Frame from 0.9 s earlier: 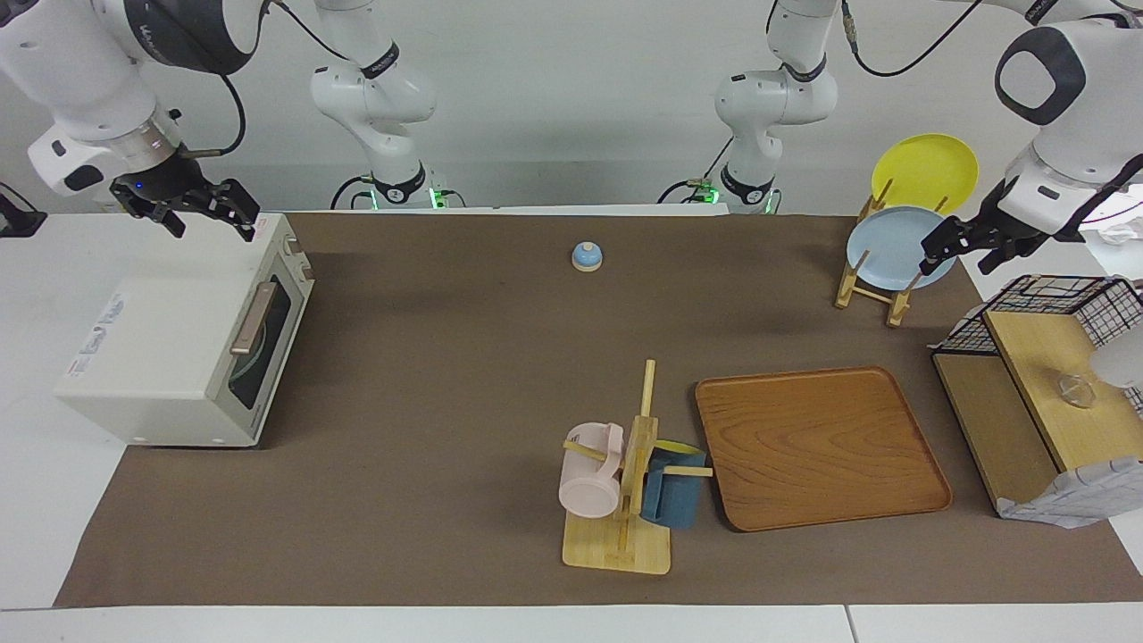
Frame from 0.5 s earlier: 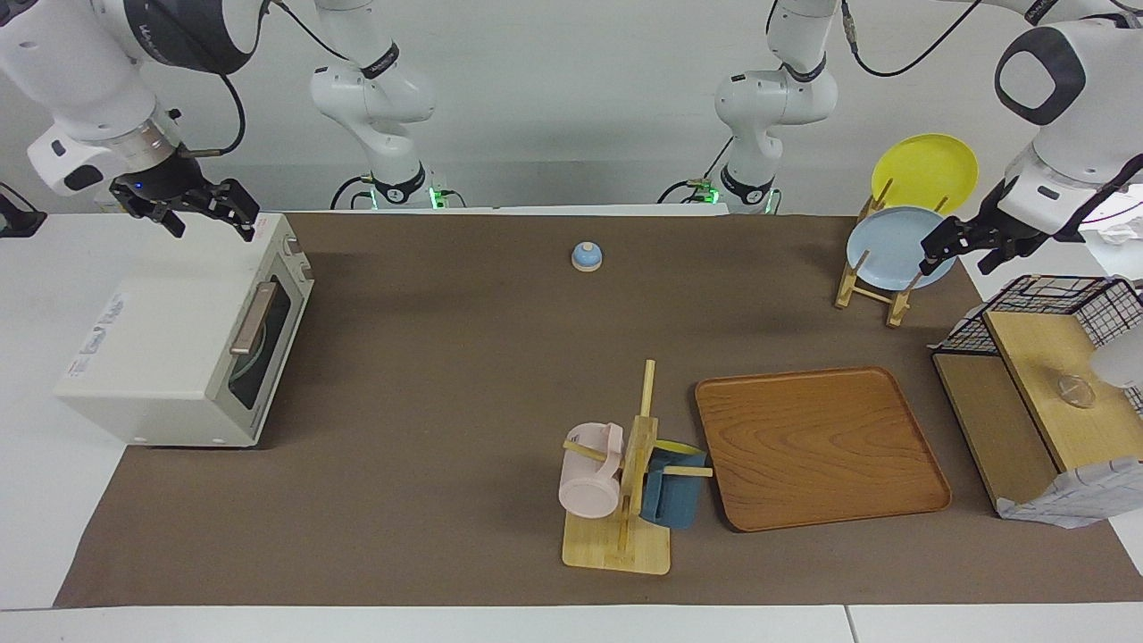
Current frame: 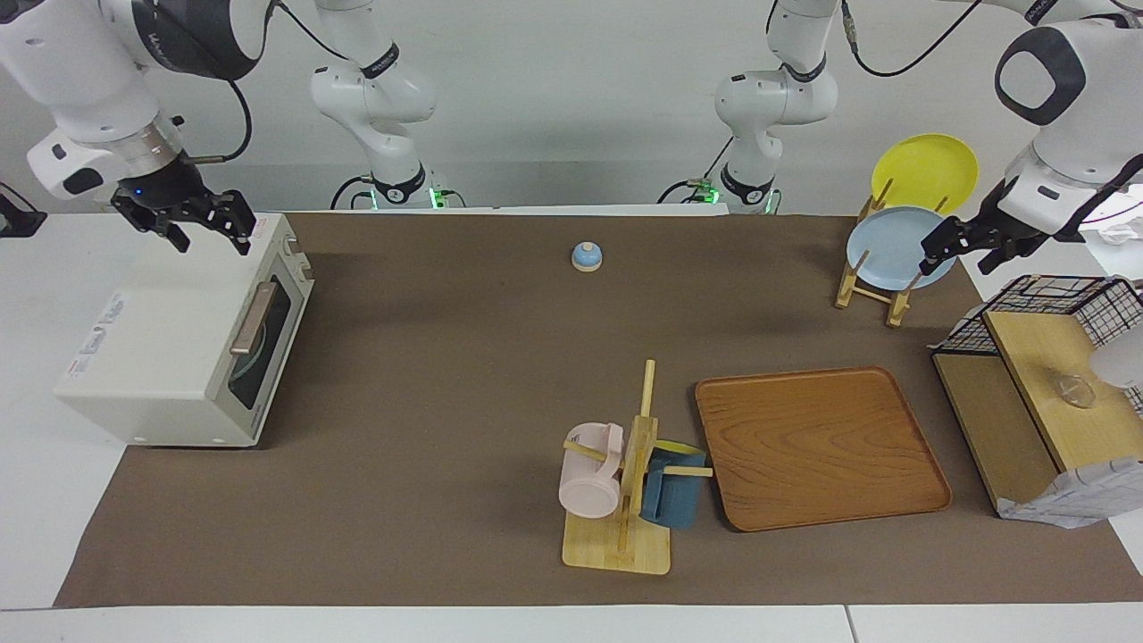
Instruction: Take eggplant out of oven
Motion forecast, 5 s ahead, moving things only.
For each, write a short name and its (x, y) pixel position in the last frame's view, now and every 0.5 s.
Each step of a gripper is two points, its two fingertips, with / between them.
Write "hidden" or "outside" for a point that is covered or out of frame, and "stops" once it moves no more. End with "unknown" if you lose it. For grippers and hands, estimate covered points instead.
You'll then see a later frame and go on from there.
oven door: (264, 339) (264, 339) (269, 341) (291, 346) (312, 357) (323, 368) stops
green plate: hidden hidden hidden hidden (266, 348) (266, 348) (266, 348) (266, 348) (266, 348) (296, 350) (432, 344)
dark eggplant: hidden hidden hidden hidden hidden (252, 345) (252, 345) (252, 345) (252, 345) (278, 345) (409, 338)
robot's right gripper: (184, 246)/(245, 249) (257, 306)/(262, 306) (250, 317)/(251, 317) (280, 326)/(280, 326) (354, 371)/(355, 371) (372, 398)/(372, 398) (383, 385)/(396, 385) (291, 347)/(320, 354) (305, 350)/(325, 355) (336, 351)/(338, 352) (498, 344)/(500, 345)

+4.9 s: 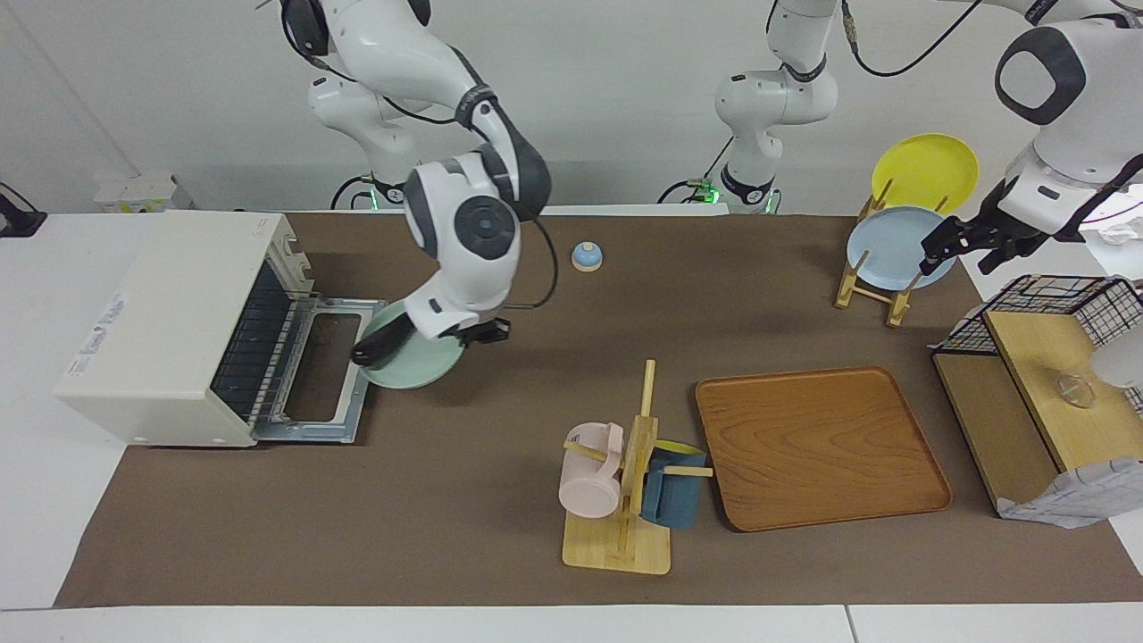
oven door: (323, 370) (323, 370) (323, 370) (323, 370) (323, 370) (323, 370) (306, 352) (267, 340) stops
green plate: (411, 343) (515, 347) (595, 350) stops
dark eggplant: (388, 338) (495, 339) (577, 339) (577, 339) (577, 339) (577, 339) (578, 344) (589, 350) (670, 367) (759, 391) (836, 432)
robot's left gripper: (928, 270)/(982, 269) (941, 268)/(993, 265) (908, 271)/(958, 268) (682, 298)/(730, 294) (551, 321)/(598, 325) (541, 353)/(587, 355) (552, 360)/(593, 361) (575, 363)/(598, 363) (616, 359)/(639, 355) (757, 414)/(781, 410) (828, 451)/(855, 449)
robot's right gripper: (455, 344)/(456, 344) (620, 354)/(621, 354) (624, 354)/(644, 360) (443, 360)/(452, 362) (384, 361)/(385, 361) (377, 365)/(378, 365) (349, 338)/(350, 338) (247, 279)/(279, 280) (177, 210)/(246, 215) (189, 218)/(259, 221) (193, 217)/(262, 220)

